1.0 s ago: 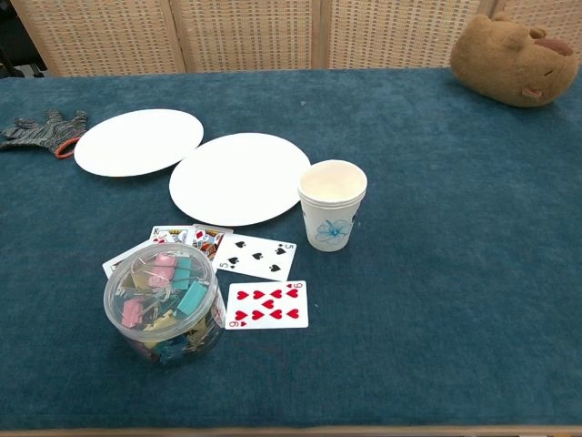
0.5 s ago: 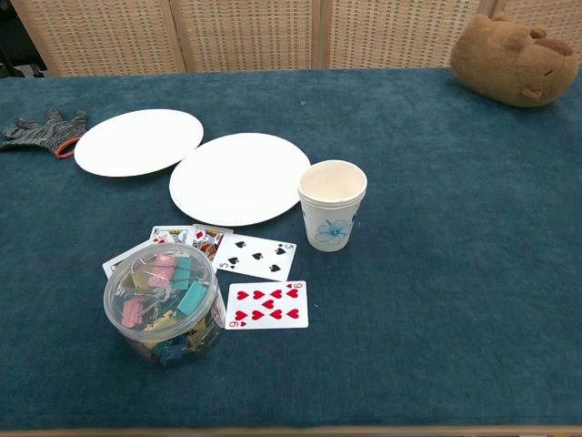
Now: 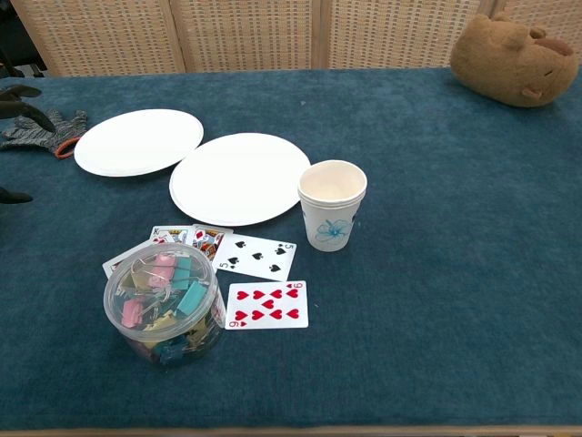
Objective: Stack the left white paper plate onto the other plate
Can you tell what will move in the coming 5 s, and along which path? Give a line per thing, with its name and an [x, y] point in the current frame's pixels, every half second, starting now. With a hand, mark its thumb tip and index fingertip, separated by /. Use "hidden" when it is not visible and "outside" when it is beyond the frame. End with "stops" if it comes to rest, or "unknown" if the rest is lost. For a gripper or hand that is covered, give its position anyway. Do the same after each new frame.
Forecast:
white paper plate: [139, 143] [139, 143] [139, 143] [139, 142] [138, 141] [140, 124] [164, 90] [220, 113] [242, 149] [231, 160] [222, 173]
silver and black robot hand: [32, 198]/[54, 130] [84, 189]/[98, 144] [103, 190]/[112, 158] [112, 179]/[116, 166] [110, 174]/[111, 168] [106, 142]/[105, 136] [131, 94]/[129, 88] [178, 117]/[176, 111] [196, 158]/[195, 152] [183, 178]/[184, 173] [176, 204]/[181, 185]

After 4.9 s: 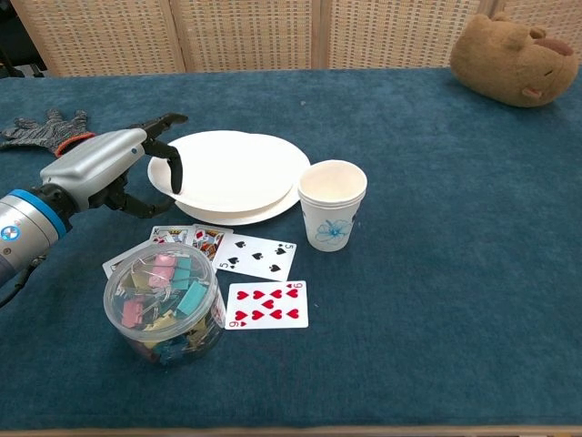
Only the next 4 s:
white paper plate: [222, 171] [224, 179] [226, 182] [226, 182] [228, 179] [234, 174] stops
silver and black robot hand: [174, 198]/[176, 193] [183, 225]/[200, 154] [173, 218]/[193, 116] [172, 215]/[195, 111] [191, 222]/[214, 121] [203, 219]/[225, 120] [190, 213]/[214, 115] [128, 207]/[161, 106] [83, 231]/[133, 130]

